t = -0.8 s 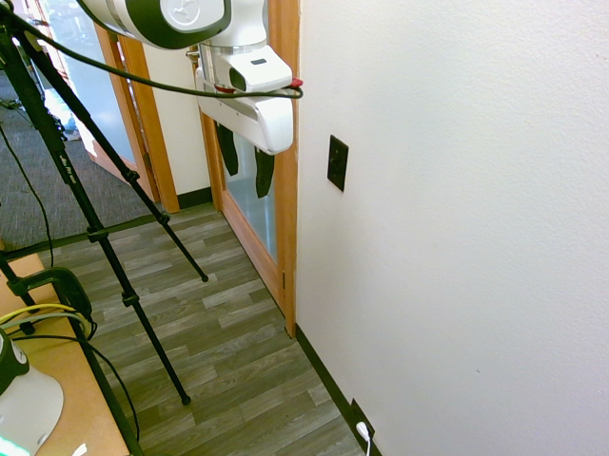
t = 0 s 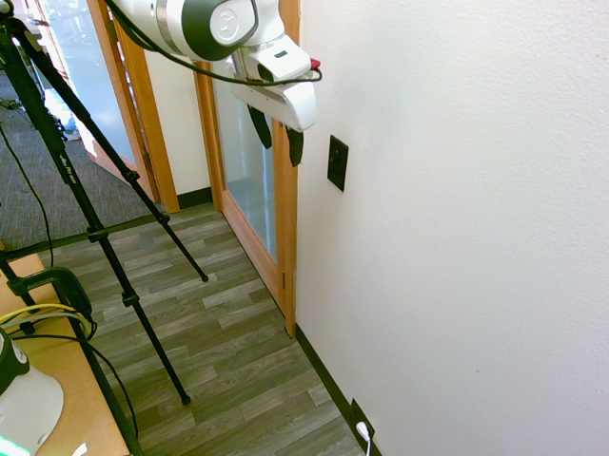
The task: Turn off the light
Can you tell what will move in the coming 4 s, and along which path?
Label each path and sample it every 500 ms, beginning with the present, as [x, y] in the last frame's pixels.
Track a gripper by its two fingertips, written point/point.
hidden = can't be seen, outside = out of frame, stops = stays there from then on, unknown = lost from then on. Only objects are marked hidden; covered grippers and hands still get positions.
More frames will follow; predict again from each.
gripper: [297, 162]/[272, 147] [312, 161]/[293, 145] [325, 163]/[308, 147] [340, 150]/[326, 137] [340, 143]/[334, 138] [334, 148]/[333, 147] [333, 153]/[333, 153] [329, 168]/[329, 168] [319, 175]/[319, 175]

